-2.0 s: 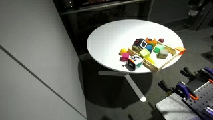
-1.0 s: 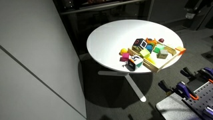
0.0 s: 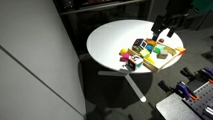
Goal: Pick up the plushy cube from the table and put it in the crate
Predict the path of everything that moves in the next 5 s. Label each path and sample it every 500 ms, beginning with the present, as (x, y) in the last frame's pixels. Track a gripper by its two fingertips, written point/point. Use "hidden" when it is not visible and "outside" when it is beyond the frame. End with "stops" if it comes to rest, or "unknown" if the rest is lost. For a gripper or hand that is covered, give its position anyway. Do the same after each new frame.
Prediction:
black robot gripper: (154, 40)/(169, 36) (147, 43)/(161, 39) (143, 46)/(156, 42) (144, 49)/(156, 45) (141, 52)/(152, 47) (137, 55)/(146, 50) (134, 58)/(143, 52) (132, 61)/(140, 55) (131, 62)/(139, 57) (134, 60)/(137, 58) (136, 58)/(138, 57)

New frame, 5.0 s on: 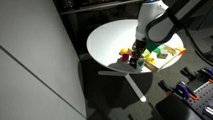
plush cube with letter A and teal triangle: (137, 62) (139, 57) (142, 52) (147, 49) (151, 47) (153, 46) (156, 44) (159, 43) (161, 44) (163, 45) (164, 45)
black robot gripper: (136, 58)/(138, 57) (140, 53)/(141, 51) (143, 47)/(145, 46) (149, 44)/(150, 43) (153, 42)/(154, 41) (154, 40)/(156, 39) (157, 39)/(159, 38) (159, 38)/(162, 37) (154, 41)/(163, 39) (151, 43)/(163, 41) (153, 43)/(165, 41)

